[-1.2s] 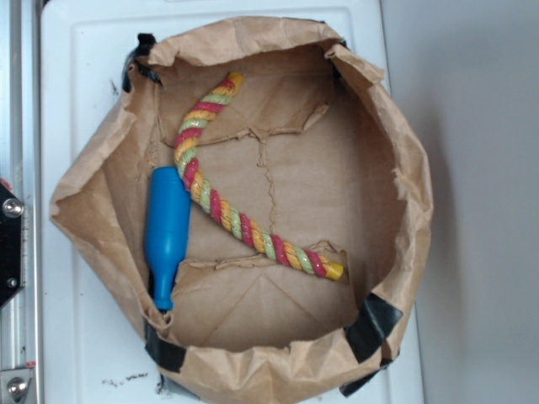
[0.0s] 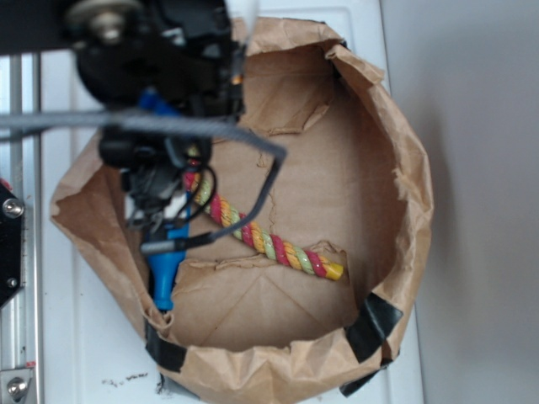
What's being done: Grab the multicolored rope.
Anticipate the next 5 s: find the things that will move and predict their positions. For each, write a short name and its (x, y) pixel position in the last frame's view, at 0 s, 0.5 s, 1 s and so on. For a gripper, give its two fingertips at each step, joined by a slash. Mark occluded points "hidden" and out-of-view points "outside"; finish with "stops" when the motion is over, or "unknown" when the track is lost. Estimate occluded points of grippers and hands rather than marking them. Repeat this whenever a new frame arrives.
blue plastic bottle: (167, 231) (167, 231) (167, 231) (167, 231) (167, 231) (167, 231) (167, 231) (162, 231) (155, 231) stops
black robot gripper: (162, 210)/(175, 122) (181, 208)/(193, 118) (219, 217)/(229, 125) (284, 242)/(291, 149) (255, 265)/(266, 159) (233, 283)/(254, 176) (227, 281)/(258, 184) (211, 268)/(245, 182) (199, 263)/(231, 187) (193, 257)/(228, 180) (195, 252)/(232, 166)

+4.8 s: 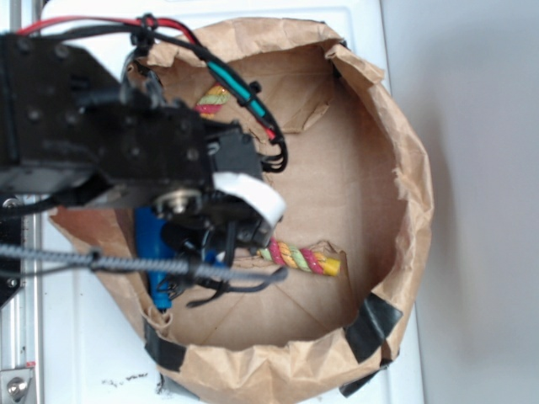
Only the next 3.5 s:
multicolored twisted rope: (216, 201) (216, 201) (219, 200) (225, 197) (236, 192) (247, 184) (233, 180) (229, 162)
black robot gripper: (190, 252)/(227, 173) (199, 253)/(240, 157) (208, 255)/(252, 155) (226, 248)/(267, 156) (244, 235)/(272, 166) (256, 219)/(274, 172) (239, 215)/(258, 167) (221, 195)/(239, 148)

